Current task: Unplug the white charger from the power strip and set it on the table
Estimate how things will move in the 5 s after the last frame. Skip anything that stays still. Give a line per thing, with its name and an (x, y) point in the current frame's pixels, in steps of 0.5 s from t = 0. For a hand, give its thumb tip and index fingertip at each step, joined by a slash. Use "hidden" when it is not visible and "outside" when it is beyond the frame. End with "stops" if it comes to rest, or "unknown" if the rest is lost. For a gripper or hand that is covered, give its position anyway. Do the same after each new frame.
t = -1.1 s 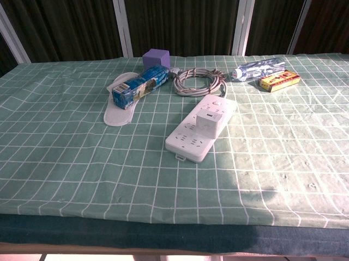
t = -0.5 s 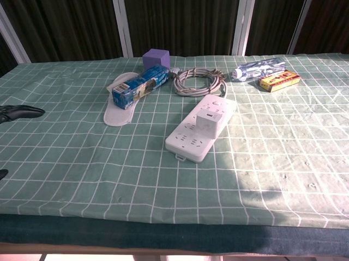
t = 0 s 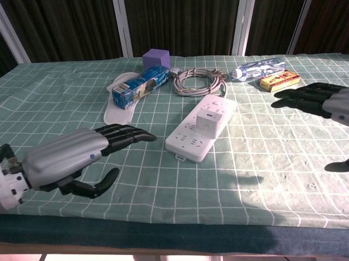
white charger: (209, 123) (209, 123) (210, 123) (213, 125) (213, 127) (213, 128) (212, 128) (208, 122) (212, 107) (263, 92) (323, 121)
white power strip: (201, 128) (201, 128) (202, 129) (204, 131) (204, 132) (204, 133) stops
left robot hand: (117, 170)/(156, 138) (159, 157)/(190, 131) (166, 162)/(195, 138) (168, 170)/(199, 146) (168, 172)/(199, 149) (168, 174)/(199, 151) (168, 174)/(199, 152) (169, 175)/(201, 153) (170, 176)/(203, 153) (168, 169)/(202, 146) (155, 155)/(188, 128)
right robot hand: (325, 168)/(271, 105) (280, 161)/(233, 108) (261, 157)/(217, 108) (241, 154)/(201, 110) (230, 148)/(197, 119) (223, 144)/(198, 124) (221, 143)/(198, 126) (215, 137)/(194, 118) (218, 124)/(197, 101) (272, 108)/(246, 87) (344, 132)/(304, 110)

